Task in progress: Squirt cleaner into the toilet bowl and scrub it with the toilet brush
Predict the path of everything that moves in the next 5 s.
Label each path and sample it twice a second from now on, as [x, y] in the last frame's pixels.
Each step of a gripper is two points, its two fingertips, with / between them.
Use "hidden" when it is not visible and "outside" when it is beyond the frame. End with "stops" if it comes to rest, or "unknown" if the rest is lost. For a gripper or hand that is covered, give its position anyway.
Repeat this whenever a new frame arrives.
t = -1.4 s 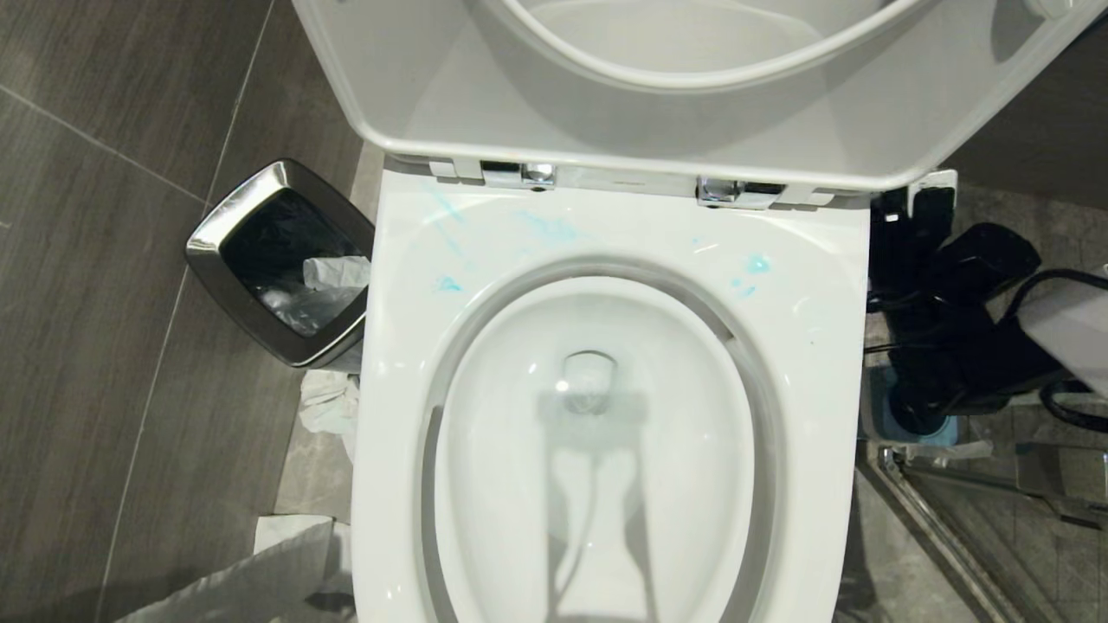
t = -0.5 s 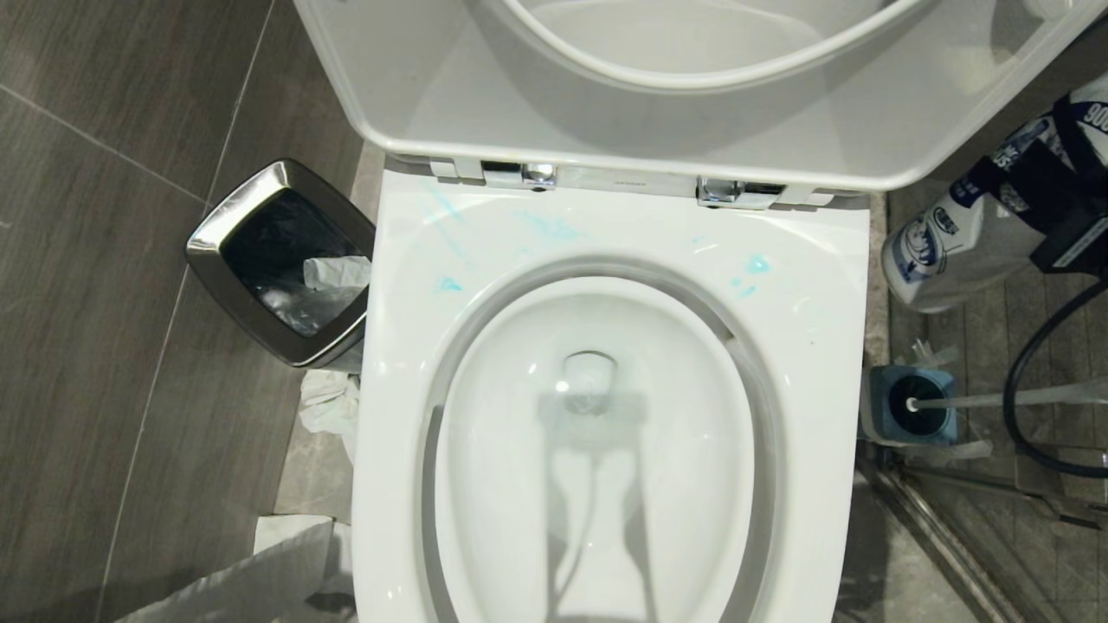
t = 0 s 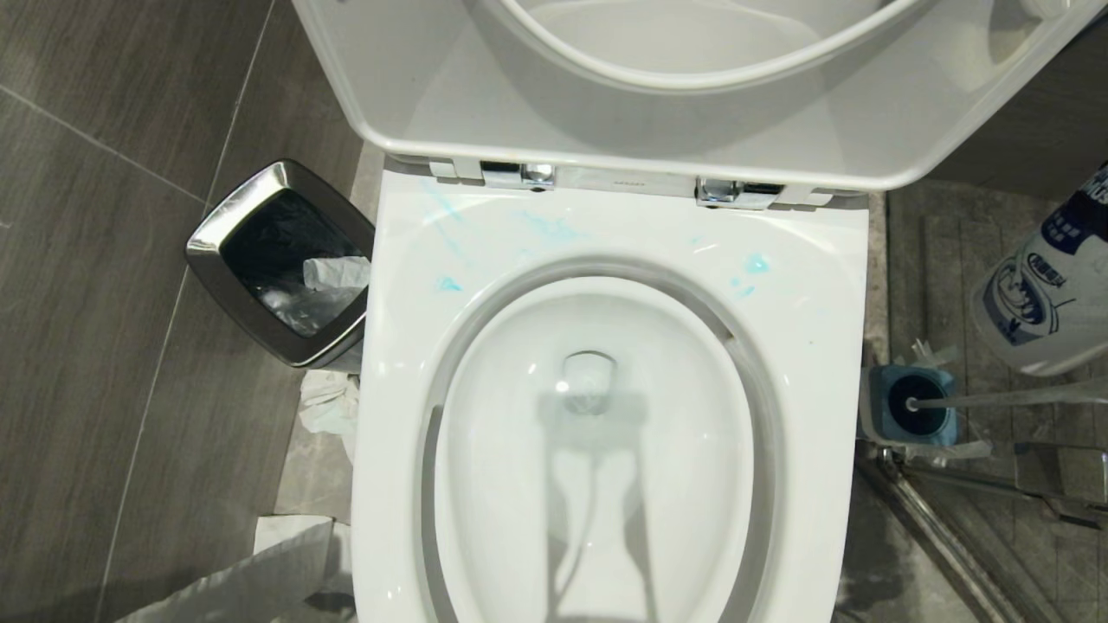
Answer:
white cleaner bottle with orange cap: [1079, 261] [1091, 239] [1103, 217] [1099, 177] [1072, 147] [984, 123] [935, 132] [914, 160] [893, 187] [829, 137] [787, 88]
toilet brush with white handle and dark bristles: [987, 400] [967, 405] [948, 410] [921, 420] [908, 425] stops
robot's right gripper: outside outside outside outside outside [1001, 66]/[1070, 32] [852, 152]/[909, 82] [854, 193]/[878, 113] [875, 194]/[870, 116] [853, 150]/[837, 67] [836, 77]/outside

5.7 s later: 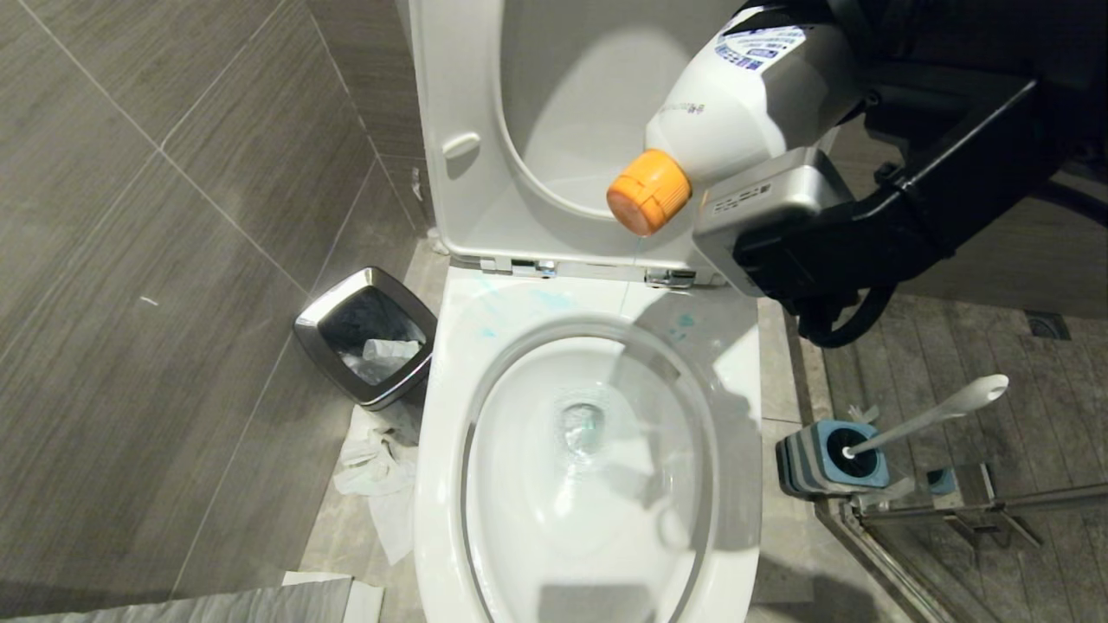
white cleaner bottle with orange cap: [774, 73] [785, 67] [802, 59] [839, 25] [923, 36] [1026, 68] [1093, 93] [1048, 127] [1039, 154] [979, 149] [914, 183]
robot's right gripper: [840, 52]/outside [852, 44]/outside [859, 53]/outside [887, 81]/outside [912, 16]/outside outside [1105, 4]/outside [1068, 57]/outside [1069, 90]/outside [990, 135]/[1038, 133] [902, 182]/[945, 177]

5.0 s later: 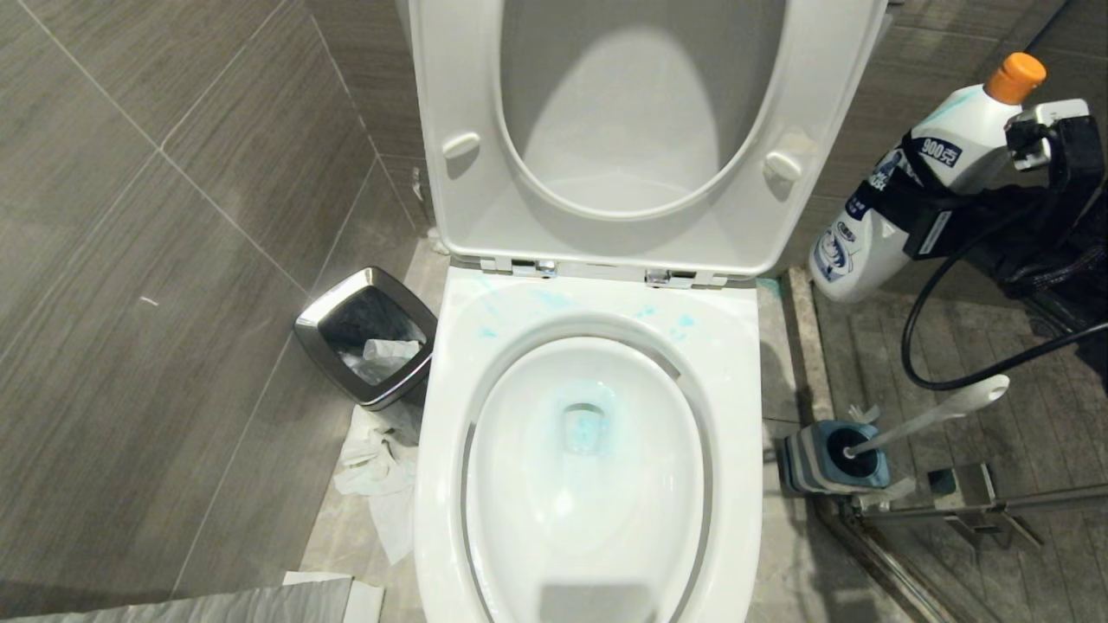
white cleaner bottle with orange cap: [914, 183] [859, 237] [843, 261] [830, 283] [817, 305] [813, 311] [807, 317] [798, 320] [791, 323] stops
robot's right gripper: [902, 182]/[945, 177] [845, 238]/[881, 234] [816, 278]/[848, 275] [811, 291]/[843, 288] [802, 309]/[832, 307] [797, 318]/[827, 317] [795, 321]/[825, 320] [787, 323]/[815, 322] [779, 320]/[806, 319] stops

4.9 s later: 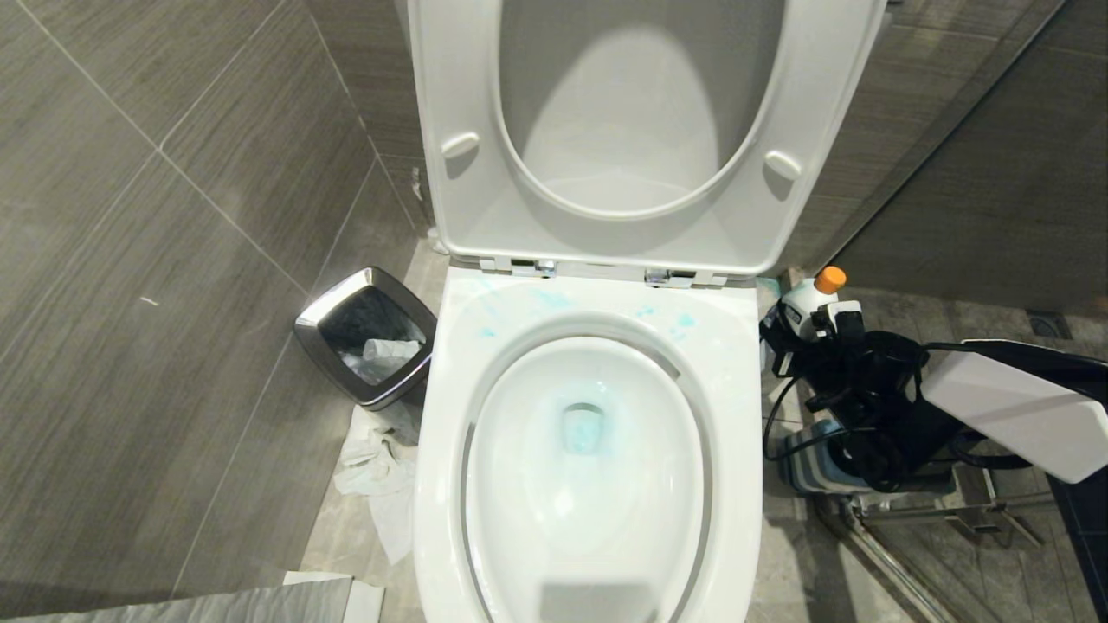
white cleaner bottle with orange cap: [789, 325] [789, 324] [791, 305] [785, 296] [786, 294] [788, 286] hidden hidden hidden [781, 313] [781, 313]
robot's right gripper: [776, 325]/[803, 324] [776, 324]/[803, 323] [775, 301]/[803, 300] [764, 288]/[791, 286] [763, 288]/[790, 285] [765, 279]/[792, 277] [761, 280]/[789, 277] [758, 286]/[785, 283] [758, 296]/[785, 292] [750, 300]/[794, 293] [750, 309]/[807, 300]

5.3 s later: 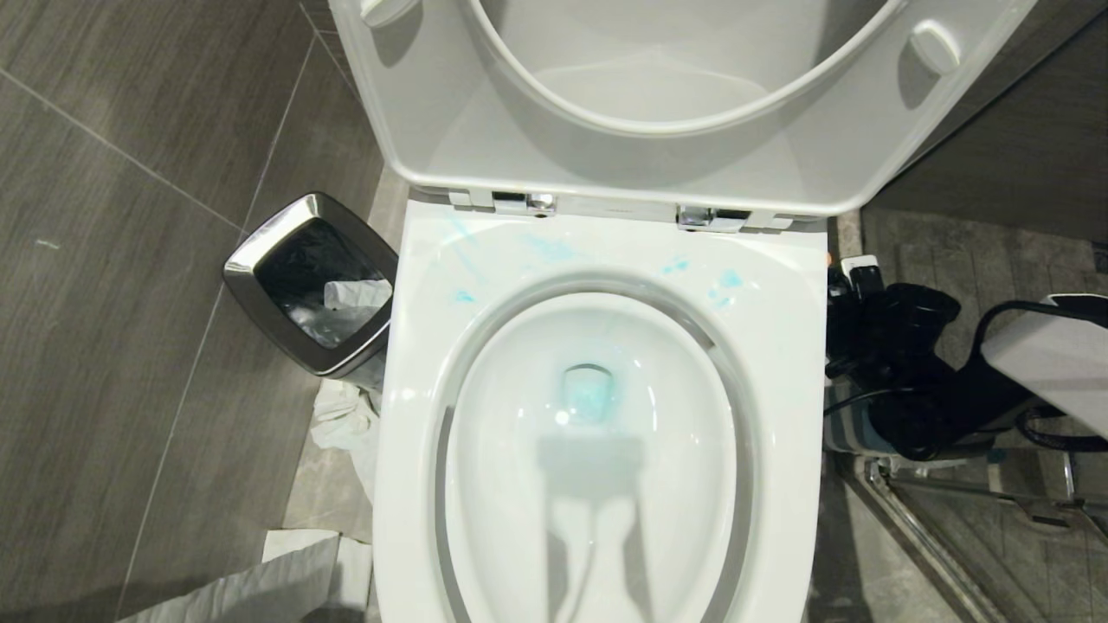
robot's right gripper: [765, 299]/[830, 293] [807, 290]/[888, 284] [887, 301]/[949, 298] [1036, 353]/[1038, 353] outside outside outside [1086, 508]/outside [1047, 471]/outside [996, 463]/[1097, 454] [1011, 438]/outside

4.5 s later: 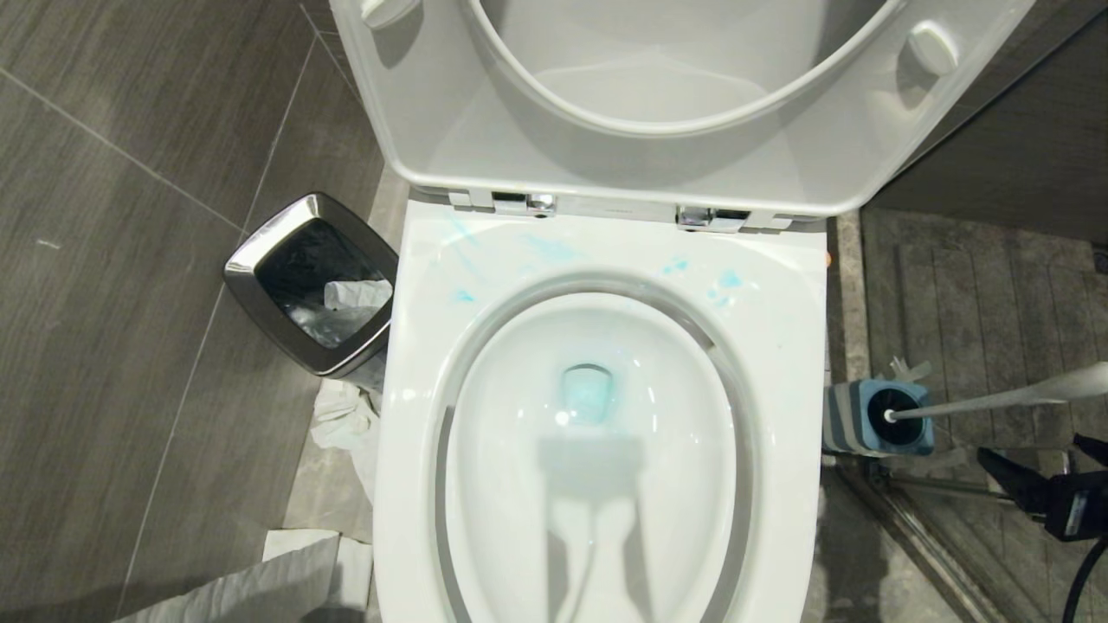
toilet brush with white handle and dark bristles: [969, 405] [969, 405] [969, 405] [969, 405] [969, 401] [968, 392] [975, 384] [992, 382] [999, 371] [1013, 347] [1032, 336]
robot's right gripper: [997, 463]/[1098, 453] [1012, 442]/outside [967, 414]/[1077, 425] [966, 381]/[1078, 387] [982, 380]/[1057, 385] [1008, 367]/[1023, 368] [1021, 365]/[1037, 365] [1058, 357]/[1075, 358] [1086, 333]/[1103, 333] outside outside

